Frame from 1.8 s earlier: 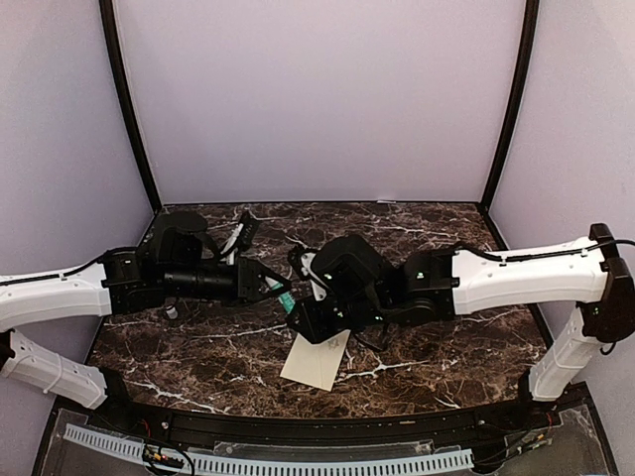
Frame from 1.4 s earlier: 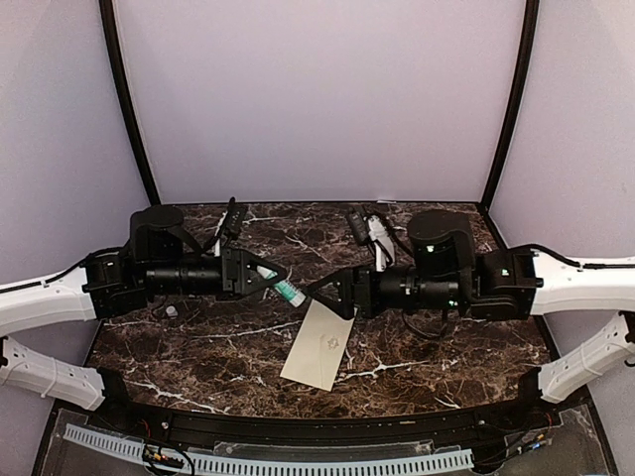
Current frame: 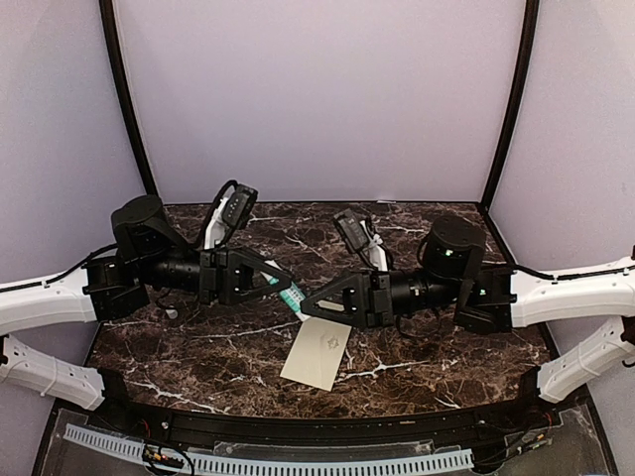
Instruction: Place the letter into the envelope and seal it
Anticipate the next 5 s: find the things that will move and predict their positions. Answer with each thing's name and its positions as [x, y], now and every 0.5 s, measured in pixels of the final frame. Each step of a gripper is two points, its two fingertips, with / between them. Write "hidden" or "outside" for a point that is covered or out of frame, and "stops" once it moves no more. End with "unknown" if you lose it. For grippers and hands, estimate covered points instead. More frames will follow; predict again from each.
green and white glue stick: [287, 291] [285, 287] [285, 286] [281, 280] [278, 288] [278, 289] [279, 291] [279, 294] [278, 294] [279, 284] [280, 274]
robot's left gripper: [293, 277]/[290, 280] [291, 271]/[289, 272] [291, 272]/[290, 273] [287, 269]/[289, 268] [281, 281]/[286, 279] [279, 281]/[283, 279] [281, 280]/[281, 282] [283, 281]/[283, 283] [283, 280]/[283, 282] [284, 274]/[281, 278] [289, 274]/[286, 275]
robot's right gripper: [302, 308]/[300, 306] [301, 307]/[300, 303] [301, 308]/[301, 305] [294, 297]/[299, 293] [284, 306]/[292, 302] [290, 288]/[313, 278] [281, 304]/[288, 296] [279, 309]/[281, 305] [278, 312]/[281, 308] [278, 306]/[280, 303] [278, 292]/[280, 289]

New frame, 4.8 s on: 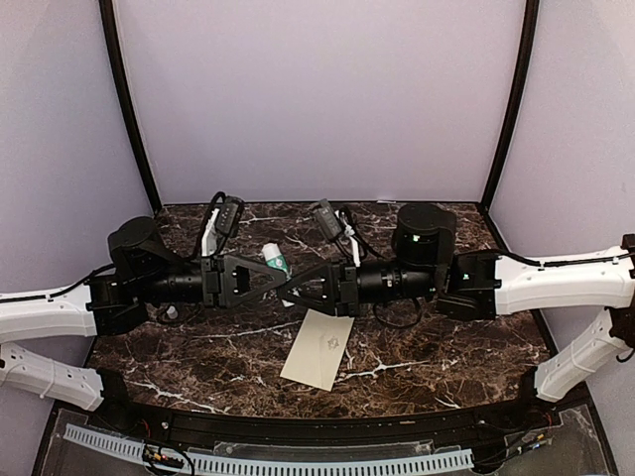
green and white glue stick: [281, 275] [280, 274] [281, 270] [281, 268] [281, 268] [282, 268] [283, 267] [284, 266] [282, 263] stops
robot's left gripper: [288, 276]/[284, 277] [288, 270]/[285, 269] [288, 265]/[285, 264] [289, 266]/[286, 265] [290, 267]/[286, 267] [285, 265]/[288, 264] [279, 275]/[284, 272] [288, 267]/[291, 265] [289, 254]/[286, 255] stops
robot's right gripper: [278, 293]/[280, 290] [278, 293]/[280, 289] [292, 305]/[297, 296] [291, 304]/[292, 297] [285, 303]/[285, 301] [281, 291]/[288, 288] [279, 297]/[288, 293] [294, 287]/[318, 277] [289, 293]/[293, 285] [283, 292]/[283, 288] [282, 291]/[282, 289]

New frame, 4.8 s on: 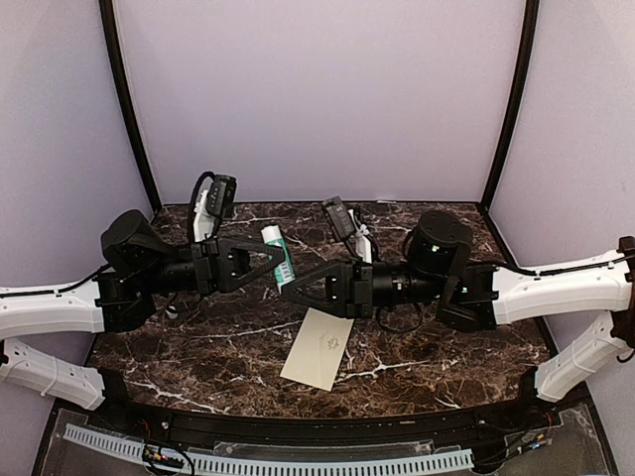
green and white glue stick: [279, 259] [279, 260] [277, 271] [280, 276] [271, 270] [257, 264] [253, 267] [254, 267] [259, 267] [268, 265] [269, 270]
robot's left gripper: [288, 253]/[284, 254] [286, 254]/[285, 255] [280, 268]/[285, 266] [281, 281]/[287, 278] [274, 266]/[277, 263] [262, 258]/[260, 257] [261, 259]/[256, 261] [263, 261]/[257, 263] [265, 261]/[261, 262] [272, 260]/[273, 259] [272, 267]/[276, 264]
robot's right gripper: [282, 291]/[282, 289] [281, 286]/[284, 284] [277, 292]/[285, 290] [281, 303]/[289, 300] [274, 288]/[297, 281] [281, 275]/[293, 272] [262, 291]/[270, 286] [257, 300]/[260, 297] [261, 296]/[264, 294] [273, 287]/[280, 284] [275, 291]/[284, 288]

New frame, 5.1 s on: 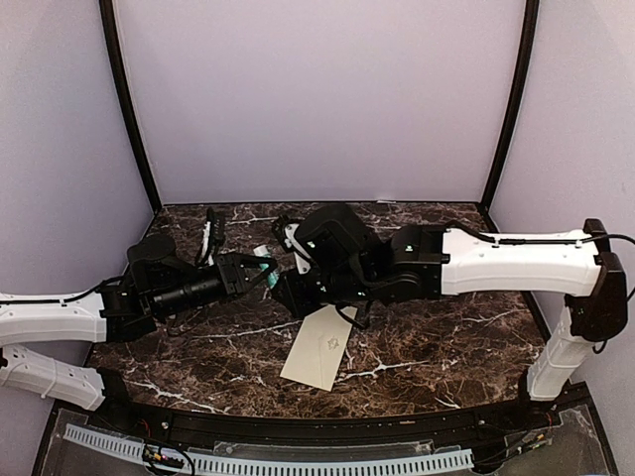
green and white glue stick: [269, 271] [265, 249] [264, 244] [266, 247] [270, 252] [274, 257] [288, 261] [318, 262] [339, 270] [343, 281] [340, 284]
robot's left gripper: [272, 267]/[275, 264] [269, 246]/[270, 242] [267, 238]/[266, 235] [271, 242]/[270, 239] [278, 244]/[277, 243] [283, 254]/[281, 253] [284, 257]/[282, 255] [227, 269]/[240, 256] [161, 300]/[186, 285] [153, 312]/[174, 303] [160, 312]/[174, 306]
robot's right gripper: [275, 291]/[285, 287] [297, 273]/[321, 273] [270, 264]/[285, 272] [268, 245]/[274, 251] [272, 253]/[277, 254] [273, 274]/[280, 271] [275, 274]/[278, 273] [316, 262]/[319, 261] [340, 289]/[344, 286] [341, 292]/[344, 289] [336, 297]/[339, 294]

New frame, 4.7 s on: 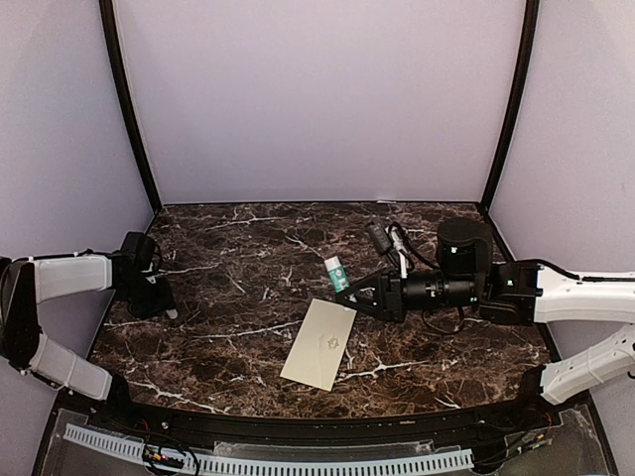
green and white glue stick: [341, 284] [339, 285] [338, 286] [341, 287] [327, 322] [310, 333] [308, 333] [308, 333] [308, 338] [308, 343] [309, 348]
small white glue cap: [172, 312] [171, 313] [171, 312] [172, 303] [219, 269] [254, 287] [277, 308] [285, 307] [287, 313] [288, 320] [290, 327]
robot's left gripper: [157, 312]/[174, 305] [161, 312]/[175, 307] [164, 312]/[173, 309] [167, 304]/[174, 301] [214, 263]/[217, 260] [251, 282]/[250, 279] [278, 306]/[276, 303] [285, 305]/[282, 302] [285, 307]/[283, 304] [285, 310]/[283, 308] [289, 324]/[287, 322]
robot's right gripper: [337, 297]/[341, 294] [335, 299]/[338, 296] [334, 299]/[338, 296] [338, 302]/[340, 298] [332, 338]/[333, 332] [311, 354]/[313, 348] [309, 351]/[311, 345] [309, 350]/[311, 344] [309, 351]/[311, 345] [309, 353]/[311, 349] [311, 361]/[313, 357]

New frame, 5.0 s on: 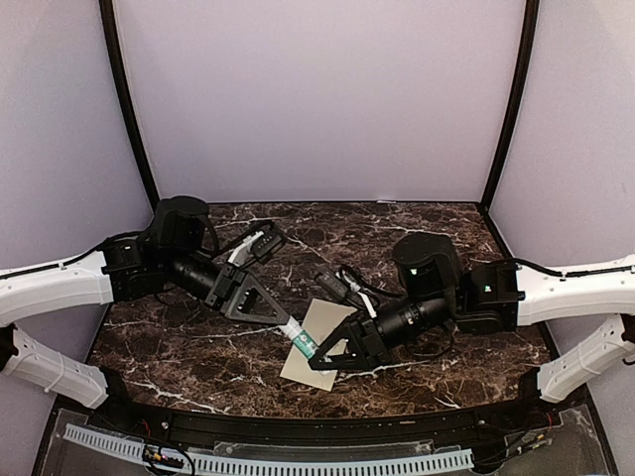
green and white glue stick: [309, 348] [313, 352] [319, 354] [322, 351] [325, 350] [321, 338] [279, 300] [210, 288] [181, 289] stops
small white glue cap: [290, 327] [296, 332] [303, 335] [308, 333] [311, 331] [302, 321] [263, 290] [211, 281] hidden hidden hidden
robot's left gripper: [288, 323]/[287, 322] [298, 334]/[298, 333] [305, 335]/[304, 334] [311, 333]/[311, 333] [313, 327]/[312, 328] [306, 326]/[307, 325] [268, 278]/[274, 276] [182, 274]/[191, 273] [168, 279]/[176, 278] [170, 282]/[178, 281] [164, 284]/[186, 281]
robot's right gripper: [311, 361]/[313, 357] [317, 366]/[319, 362] [320, 366]/[322, 362] [321, 363]/[324, 359] [326, 359]/[327, 355] [331, 297]/[338, 283] [358, 276]/[371, 275] [366, 273]/[387, 274] [371, 273]/[393, 274] [368, 276]/[391, 277] [367, 277]/[391, 278]

